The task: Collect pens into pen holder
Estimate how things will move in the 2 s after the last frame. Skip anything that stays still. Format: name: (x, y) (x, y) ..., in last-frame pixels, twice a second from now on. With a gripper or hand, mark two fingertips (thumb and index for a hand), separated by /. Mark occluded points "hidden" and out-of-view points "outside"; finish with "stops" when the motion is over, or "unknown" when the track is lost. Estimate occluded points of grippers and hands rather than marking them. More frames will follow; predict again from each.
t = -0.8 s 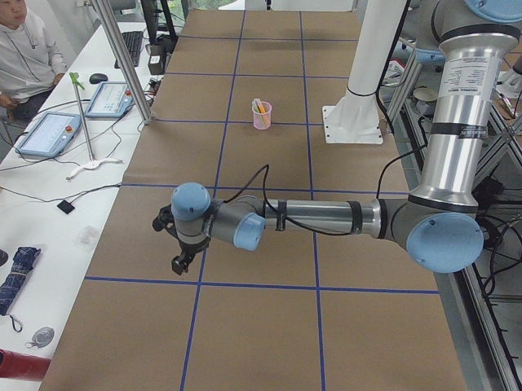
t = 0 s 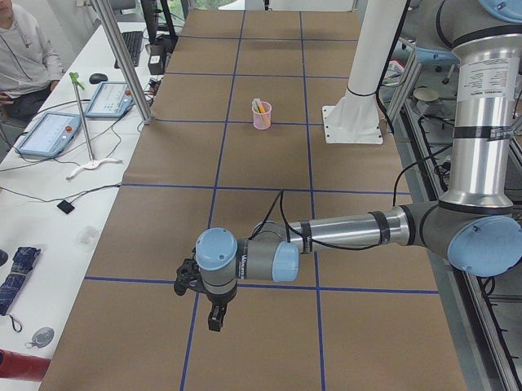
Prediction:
human hand on the left: (13, 100)/(11, 103) (12, 99)/(9, 103) (10, 98)/(8, 103) (12, 100)/(10, 105) (20, 108)/(19, 112)
robot's left gripper: (220, 324)/(229, 293) (225, 300)/(233, 270) (225, 294)/(233, 264) stops

